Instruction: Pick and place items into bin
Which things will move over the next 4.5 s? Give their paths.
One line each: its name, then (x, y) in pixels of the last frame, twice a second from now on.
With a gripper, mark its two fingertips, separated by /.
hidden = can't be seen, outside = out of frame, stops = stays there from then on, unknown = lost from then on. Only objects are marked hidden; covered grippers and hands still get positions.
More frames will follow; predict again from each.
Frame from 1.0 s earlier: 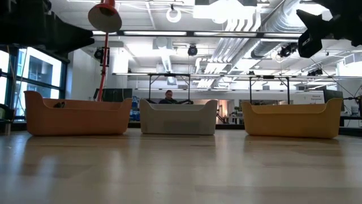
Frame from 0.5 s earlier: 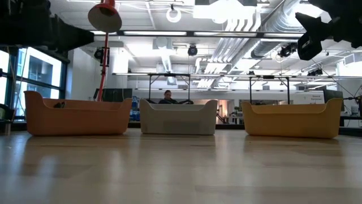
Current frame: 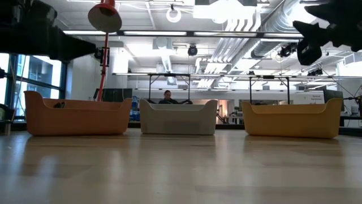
robot's left gripper: (97, 37)/(94, 33) (95, 35)/(86, 30) (92, 32)/(79, 27) stops
robot's right gripper: (304, 5)/(294, 17) (308, 8)/(297, 19) (301, 20)/(292, 29) (303, 32)/(293, 40) (303, 34)/(293, 43) stops

